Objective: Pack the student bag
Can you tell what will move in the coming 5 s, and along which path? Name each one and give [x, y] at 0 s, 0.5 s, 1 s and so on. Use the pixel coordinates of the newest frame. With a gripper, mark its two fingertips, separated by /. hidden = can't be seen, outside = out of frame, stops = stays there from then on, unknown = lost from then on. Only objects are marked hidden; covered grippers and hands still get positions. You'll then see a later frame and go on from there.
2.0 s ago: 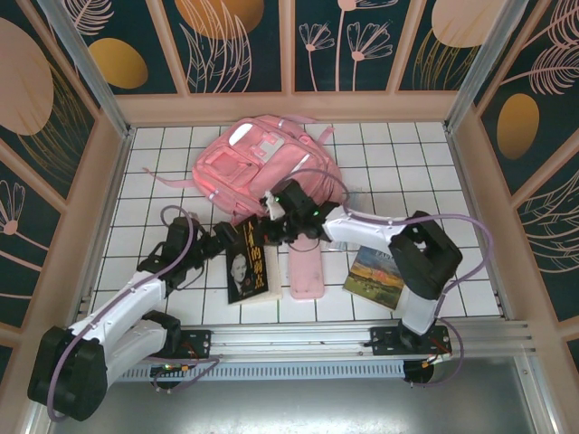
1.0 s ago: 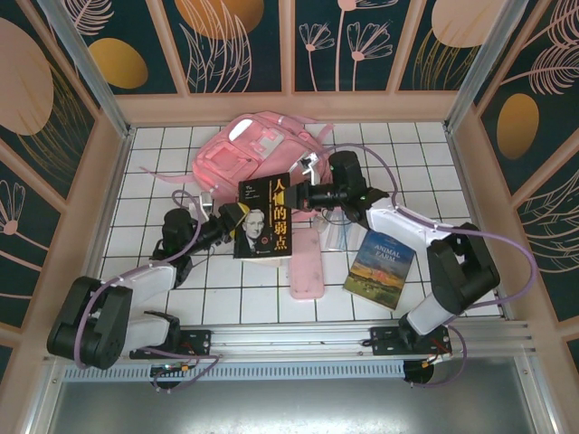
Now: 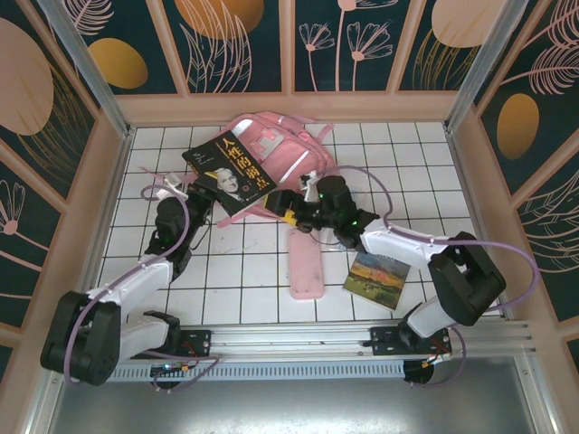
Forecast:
black book with yellow title: [230, 173] [245, 171] [299, 151] [379, 147] [394, 163] [392, 164] [380, 164] hidden hidden hidden hidden
robot's left gripper: [214, 177]/[214, 174] [232, 175]/[232, 172] [245, 173]/[253, 157] [278, 170]/[297, 168] [289, 184]/[306, 191] [292, 186]/[293, 186] [282, 157]/[283, 157] [275, 146]/[276, 146] [281, 146]/[281, 146] [275, 142]/[275, 142] [272, 134]/[273, 134]
robot's right gripper: [265, 203]/[282, 214] [250, 189]/[258, 203] [289, 172]/[290, 175] [385, 160]/[387, 162] [390, 185]/[392, 187] [389, 183]/[392, 185] [383, 182]/[385, 185] [323, 185]/[325, 187] [272, 167]/[273, 169] [264, 154]/[274, 167] [299, 153]/[319, 167]

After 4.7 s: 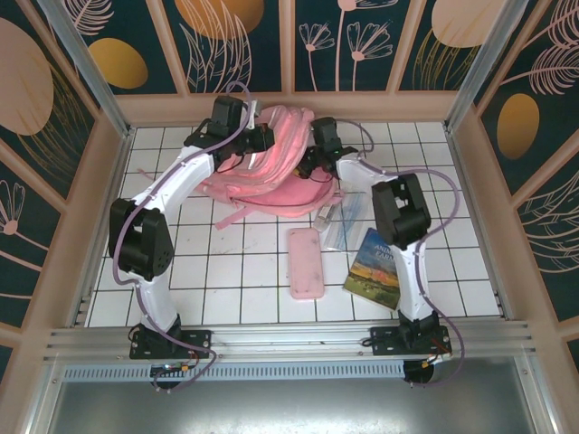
Animal Farm book: [380, 269] [380, 269] [380, 269] [374, 266] [367, 263] [362, 260] [360, 256] [359, 247] [355, 237] [350, 227] [341, 203]
robot's left gripper: [272, 137]/[272, 137] [273, 141]/[276, 140] [308, 187]/[323, 186] [342, 239]/[354, 240] [341, 238]/[352, 240] [342, 240]/[351, 241] [342, 240]/[351, 240] [325, 217]/[340, 214] [331, 227]/[339, 221] [332, 222]/[332, 221] [309, 150]/[309, 149]
robot's right gripper: [272, 151]/[287, 166] [330, 164]/[353, 177] [384, 223]/[409, 240] [394, 238]/[420, 258] [388, 253]/[409, 276] [369, 249]/[381, 265] [370, 250]/[373, 253] [370, 232]/[370, 232] [357, 228]/[358, 228] [361, 221]/[372, 233] [342, 194]/[358, 213]

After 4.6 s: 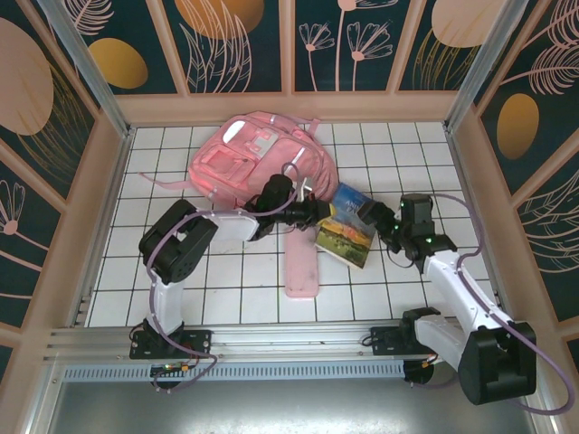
Animal Farm book: [349, 225] [339, 198] [328, 171] [330, 149] [371, 152] [369, 170] [346, 174] [312, 176] hidden hidden hidden
robot's left gripper: [333, 214]/[334, 214] [303, 146]/[304, 145] [301, 157]/[301, 156] [299, 172]/[309, 156] [296, 162]/[317, 164] [294, 184]/[296, 184] [276, 150]/[277, 150] [280, 148]/[280, 148] [280, 146]/[281, 146] [272, 137]/[272, 137] [269, 143]/[282, 134]
robot's right gripper: [362, 213]/[381, 232] [335, 193]/[348, 212] [318, 169]/[324, 187] [332, 164]/[332, 166] [377, 166]/[378, 168] [375, 182]/[376, 184] [355, 184]/[356, 185] [306, 182]/[307, 183] [273, 165]/[278, 172] [290, 156]/[310, 173] [324, 180]/[353, 190]

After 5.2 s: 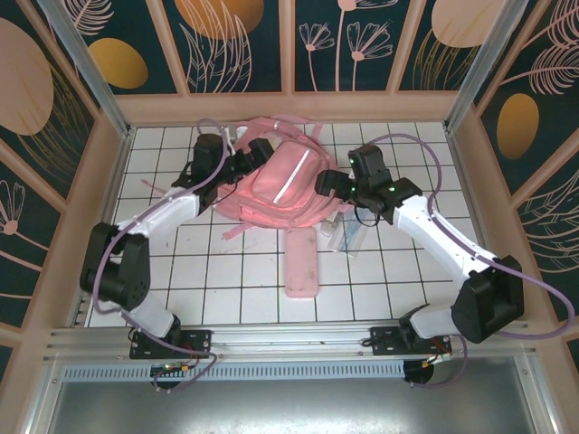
pink backpack: [270, 173] [270, 171] [270, 169] [269, 168] [266, 167] [261, 164] [261, 164] [261, 162] [250, 162] [238, 163] [230, 164]
robot's left gripper: [253, 161]/[271, 147] [215, 210]/[231, 193] [230, 211]/[235, 204] [231, 192]/[232, 191] [230, 193]/[230, 193] [229, 192]/[229, 192] [228, 192]/[229, 191] [228, 191]/[229, 191] [210, 180]/[215, 173] [207, 214]/[214, 190] [223, 205]/[223, 205]
robot's right gripper: [322, 184]/[352, 191] [268, 205]/[297, 201] [250, 212]/[280, 205] [244, 226]/[259, 222] [243, 218]/[260, 215] [237, 207]/[249, 205] [240, 204]/[240, 204] [281, 216]/[281, 216] [298, 200]/[298, 200] [233, 201]/[234, 201] [241, 226]/[241, 226]

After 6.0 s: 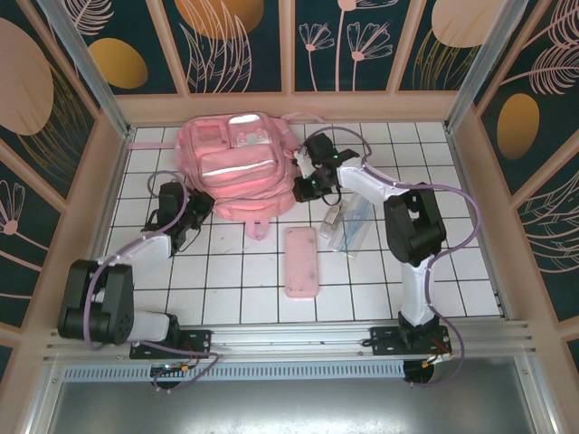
pink backpack: [237, 166] [251, 163] [252, 163] [251, 165] [250, 166] [248, 167] [247, 168] [242, 167] [246, 170] [242, 171] [239, 171]
robot's left gripper: [209, 199]/[209, 199] [185, 176]/[202, 154] [203, 218]/[211, 192] [220, 204]/[221, 202] [212, 199]/[213, 197] [185, 208]/[202, 186] [187, 199]/[210, 181] [198, 210]/[221, 194] [196, 180]/[221, 166] [229, 168]/[250, 161] [255, 201]/[271, 194]
robot's right gripper: [297, 197]/[298, 197] [241, 207]/[242, 207] [225, 202]/[225, 202] [246, 228]/[247, 228] [303, 203]/[303, 203] [299, 195]/[322, 193] [283, 176]/[296, 180] [282, 170]/[282, 170] [283, 177]/[283, 177] [271, 177]/[271, 178] [269, 174]/[269, 174]

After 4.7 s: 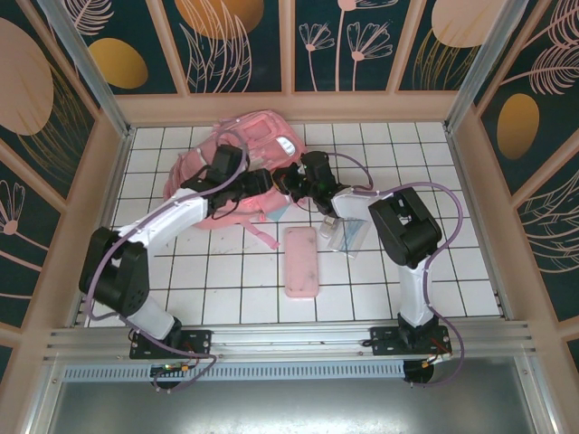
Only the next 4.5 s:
pink backpack: [239, 171] [238, 171] [238, 171] [238, 171] [238, 171] [238, 171] [243, 169] [257, 166] [271, 165] [272, 165]
robot's left gripper: [249, 185]/[267, 180] [257, 199]/[269, 194] [261, 195]/[262, 194] [256, 196]/[256, 196] [254, 198]/[255, 198] [250, 198]/[251, 198] [237, 209]/[238, 209] [229, 204]/[229, 204] [260, 205]/[260, 205] [263, 187]/[278, 184]
robot's right gripper: [270, 177]/[270, 177] [270, 174]/[270, 174] [274, 177]/[274, 177] [272, 175]/[273, 175] [274, 176]/[274, 176] [276, 177]/[276, 177] [284, 174]/[284, 174] [289, 159]/[289, 159] [316, 141]/[319, 143] [317, 153]/[324, 158]

